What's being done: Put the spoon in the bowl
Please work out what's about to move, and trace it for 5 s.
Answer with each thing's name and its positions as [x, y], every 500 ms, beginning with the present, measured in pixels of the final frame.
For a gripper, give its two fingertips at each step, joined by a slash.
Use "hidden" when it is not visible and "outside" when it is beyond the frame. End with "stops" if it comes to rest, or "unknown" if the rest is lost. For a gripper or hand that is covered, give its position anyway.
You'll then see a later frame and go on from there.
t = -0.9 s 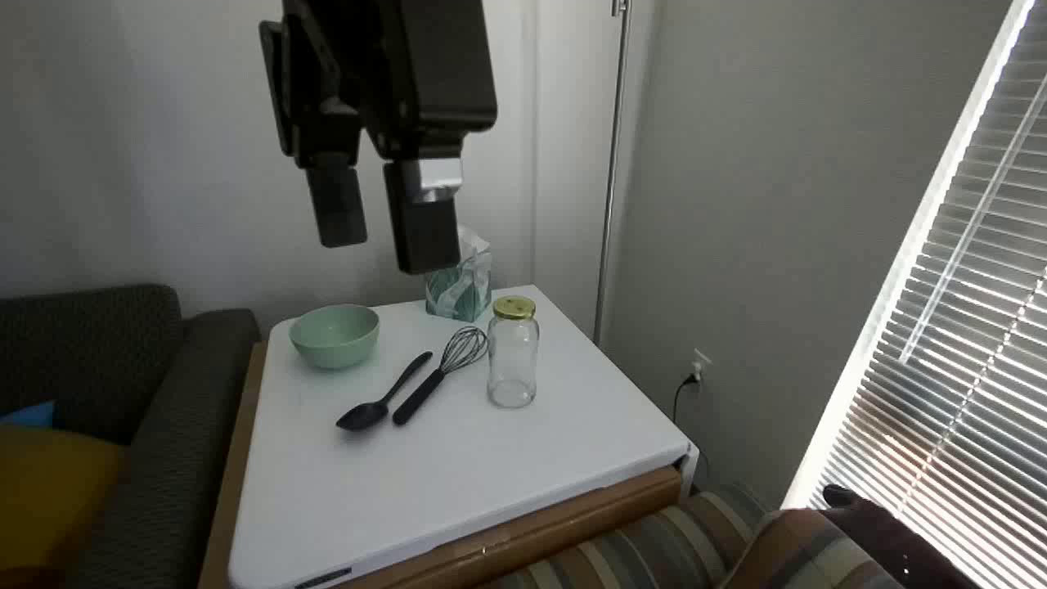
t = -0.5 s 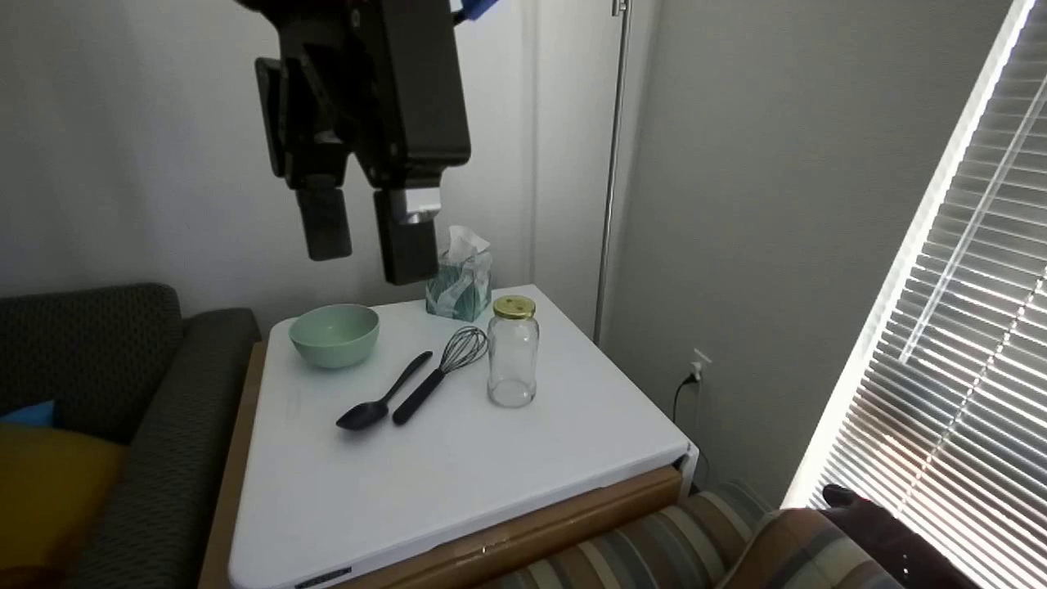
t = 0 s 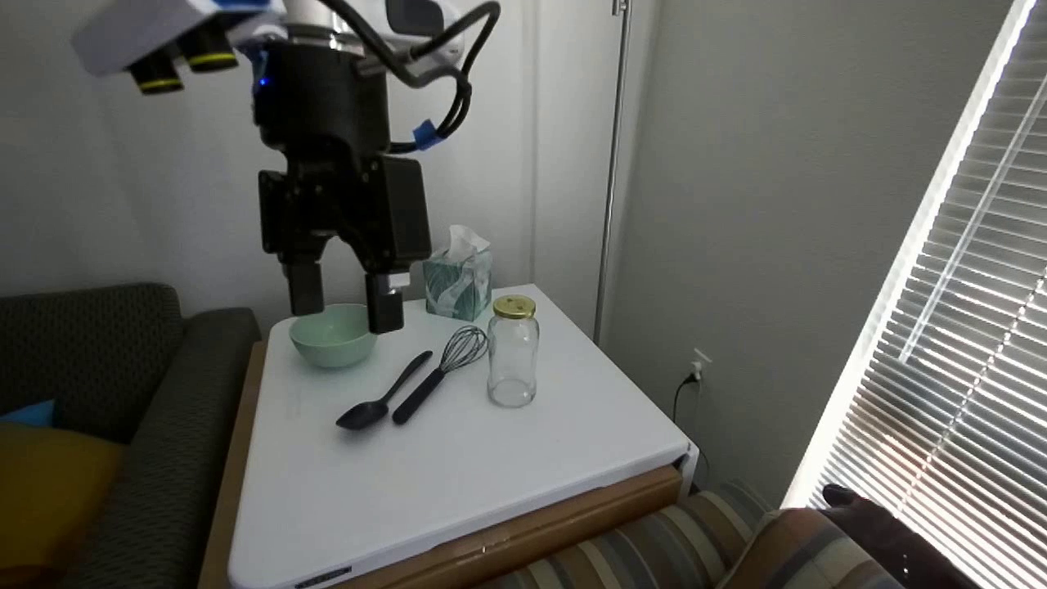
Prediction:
black spoon: [384, 396] [384, 396] [384, 396] [384, 396] [384, 396] [384, 396] [384, 396] [384, 396] [390, 400] [386, 393] [378, 341]
gripper: [391, 325]/[316, 312] [414, 334]/[342, 327] [375, 347]/[304, 339] [371, 348]/[301, 339] [399, 370]/[342, 361] [416, 379]/[366, 369] [413, 389]/[366, 380] [423, 389]/[385, 382] [417, 386]/[405, 384] [406, 381]/[399, 379] [399, 325]/[392, 325]

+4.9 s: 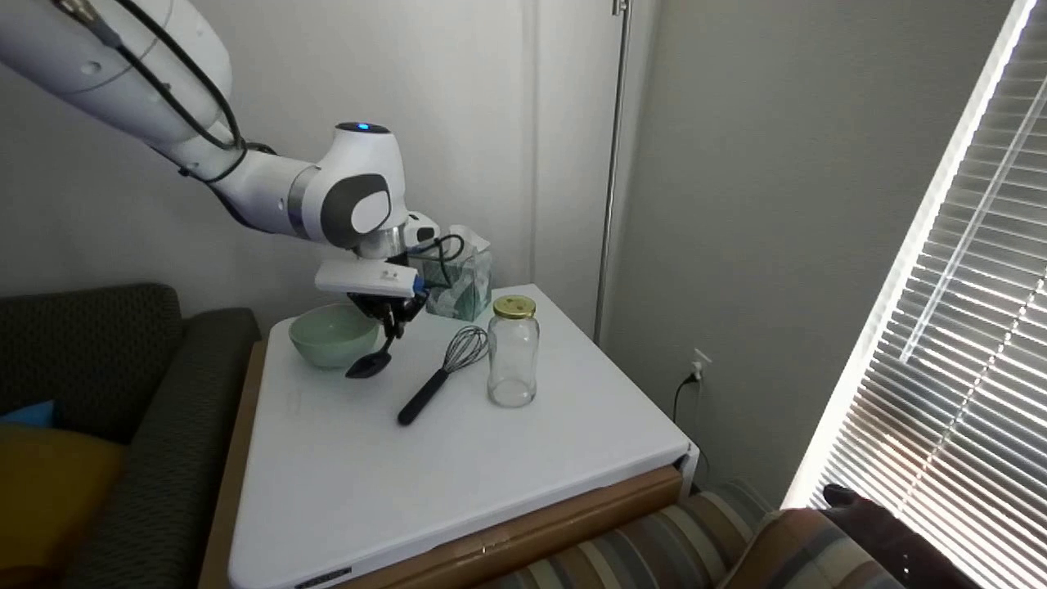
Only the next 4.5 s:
black spoon: [381, 349] [357, 292] [332, 290] [335, 311] [341, 312] stops
gripper: [400, 336]/[392, 335] [374, 273]/[366, 273] [347, 272]/[339, 271] [349, 297]/[342, 296] [352, 290]/[344, 289] [360, 293]/[353, 292] [369, 294]/[352, 292] [378, 282]/[337, 279] [378, 263]/[326, 260] [375, 266]/[322, 263]

